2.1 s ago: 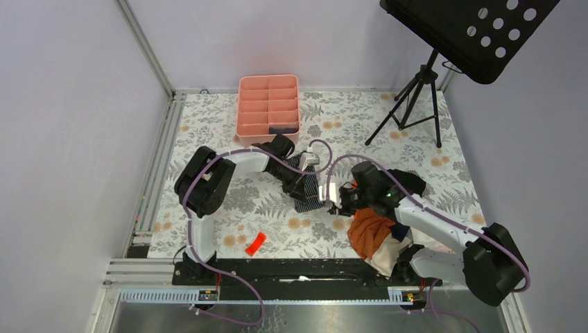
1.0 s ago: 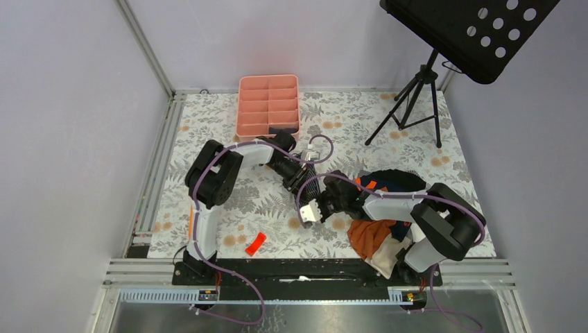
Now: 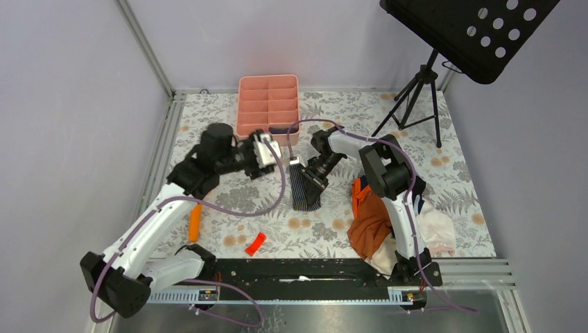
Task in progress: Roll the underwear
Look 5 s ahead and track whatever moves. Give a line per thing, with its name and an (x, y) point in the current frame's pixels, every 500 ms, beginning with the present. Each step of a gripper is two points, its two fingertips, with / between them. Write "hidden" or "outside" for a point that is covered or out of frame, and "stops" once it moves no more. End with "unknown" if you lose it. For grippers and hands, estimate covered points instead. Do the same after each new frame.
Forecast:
robot's left gripper: (271, 145)/(277, 164) (301, 196)/(301, 212) (303, 204)/(303, 209) (305, 201)/(306, 208) (306, 203)/(306, 207) (306, 203)/(307, 206) (308, 201)/(308, 202) (308, 201)/(309, 201) (308, 201)/(309, 201) (295, 172)/(300, 175) (237, 91)/(250, 100)
robot's right gripper: (309, 204)/(309, 204) (308, 204)/(309, 204) (308, 204)/(309, 204) (308, 204)/(309, 204) (309, 204)/(310, 204) (338, 140)/(342, 136) (340, 183)/(345, 162) (319, 212)/(316, 201) (316, 208)/(313, 197) (308, 202)/(307, 200) (306, 203)/(306, 202)

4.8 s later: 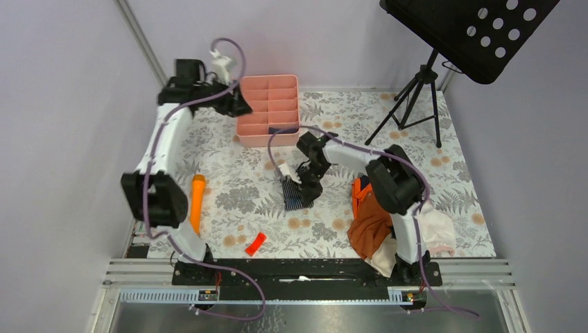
robot's left gripper: (244, 107)/(254, 111) (288, 161)/(288, 180) (304, 192)/(303, 206) (302, 192)/(302, 205) (299, 196)/(300, 205) (301, 199)/(302, 200) (300, 209)/(300, 211) (303, 207)/(304, 208) (304, 208)/(305, 208) (303, 207)/(304, 207) (293, 192)/(297, 193)
robot's right gripper: (305, 205)/(305, 204) (306, 200)/(306, 199) (306, 199)/(306, 199) (306, 200)/(307, 199) (307, 200)/(307, 200) (308, 197)/(310, 197) (320, 116)/(325, 103) (326, 141)/(335, 120) (325, 218)/(324, 209) (312, 211)/(310, 202) (305, 205)/(305, 205)

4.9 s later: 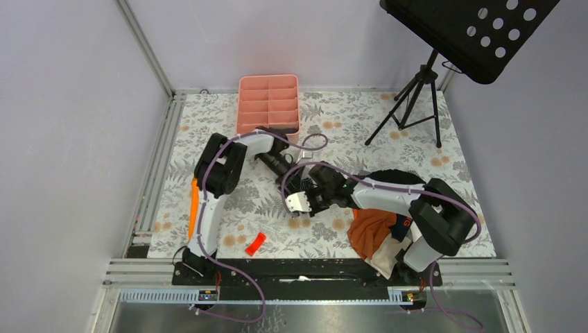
dark striped underwear: (300, 192) (297, 192) (297, 191) (297, 191) (297, 191) (301, 198) (307, 208) stops
robot's left gripper: (297, 200)/(300, 200) (240, 129)/(250, 133) (281, 175)/(281, 192) (293, 190)/(291, 206) (296, 194)/(295, 200) (296, 201)/(296, 204) (304, 212)/(304, 215) (307, 212)/(308, 212) stops
robot's right gripper: (306, 205)/(306, 205) (301, 198)/(301, 198) (301, 195)/(301, 195) (302, 195)/(302, 195) (302, 195)/(302, 195) (307, 171)/(309, 166) (325, 94)/(332, 83) (342, 158)/(350, 140) (337, 224)/(336, 205) (322, 221)/(318, 202) (317, 218)/(314, 201)

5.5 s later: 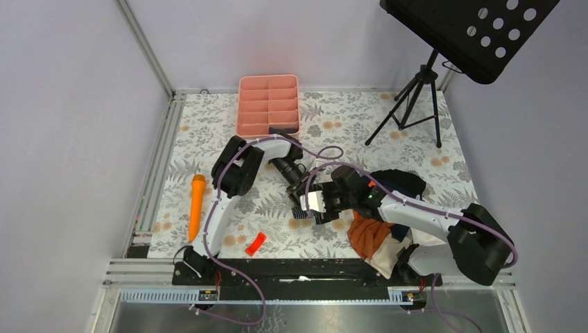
dark striped underwear: (308, 210) (308, 210) (307, 207) (306, 203) (306, 201) (306, 201) (306, 201) (306, 201) (301, 188) (285, 142) (264, 115)
robot's left gripper: (307, 212)/(309, 211) (306, 211)/(309, 211) (274, 167)/(279, 169) (249, 129)/(259, 141) (286, 195)/(285, 214) (300, 195)/(300, 211) (306, 194)/(305, 209) (307, 198)/(307, 205) (302, 187)/(302, 193) (286, 124)/(287, 130) (254, 102)/(256, 108)
robot's right gripper: (317, 212)/(313, 194) (314, 214)/(312, 205) (313, 210)/(312, 207) (311, 201)/(310, 199) (310, 201)/(310, 199) (309, 202)/(309, 200) (309, 202)/(309, 200) (311, 199)/(313, 195) (332, 125)/(340, 109) (338, 140)/(347, 122) (342, 150)/(351, 134)

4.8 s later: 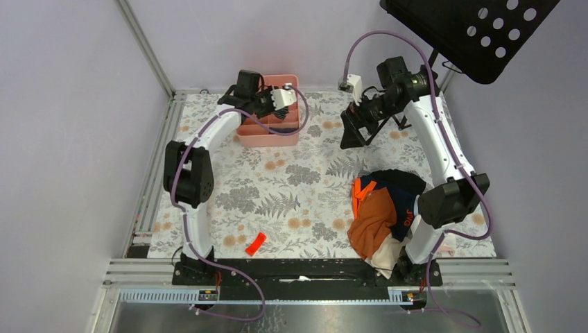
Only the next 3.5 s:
dark striped underwear: (275, 112) (252, 119) (254, 128) (254, 132) (254, 139) stops
robot's left gripper: (270, 102)/(272, 108) (245, 112)/(247, 118) (251, 123)/(253, 129) (253, 125)/(254, 131) (253, 141)/(253, 147) (254, 142)/(255, 150) (252, 137)/(254, 147) (247, 120)/(258, 136)
robot's right gripper: (341, 146)/(350, 130) (343, 156)/(352, 140) (344, 159)/(352, 144) (344, 163)/(353, 148) stops

